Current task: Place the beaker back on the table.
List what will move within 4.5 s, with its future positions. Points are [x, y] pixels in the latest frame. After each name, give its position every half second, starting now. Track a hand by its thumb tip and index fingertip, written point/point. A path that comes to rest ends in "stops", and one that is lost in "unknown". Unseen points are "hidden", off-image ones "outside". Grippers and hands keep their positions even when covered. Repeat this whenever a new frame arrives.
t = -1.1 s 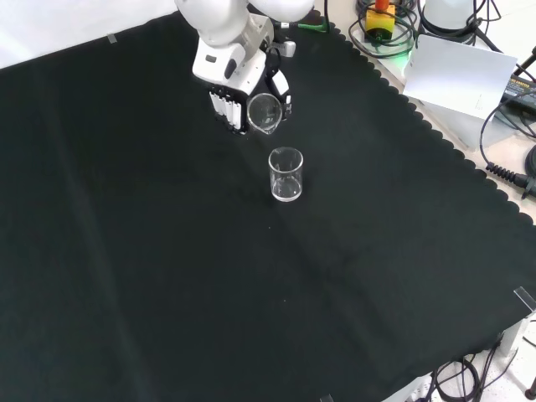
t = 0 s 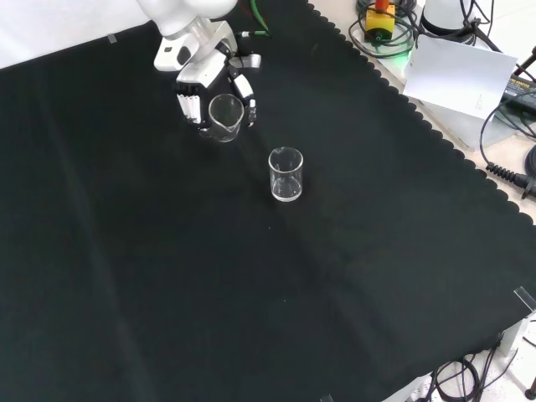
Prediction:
clear glass beaker: [225, 118] [218, 128] [216, 137] [214, 144] [213, 146] [212, 145] [211, 146] [210, 149] stops
white robot hand: [250, 124]/[207, 128] [242, 134]/[199, 137] [240, 141]/[197, 146] [237, 148]/[195, 152] [236, 150]/[194, 154] [234, 150]/[193, 153] [233, 152]/[192, 153] [233, 155]/[190, 155] [231, 158]/[186, 158] [236, 151]/[180, 152]

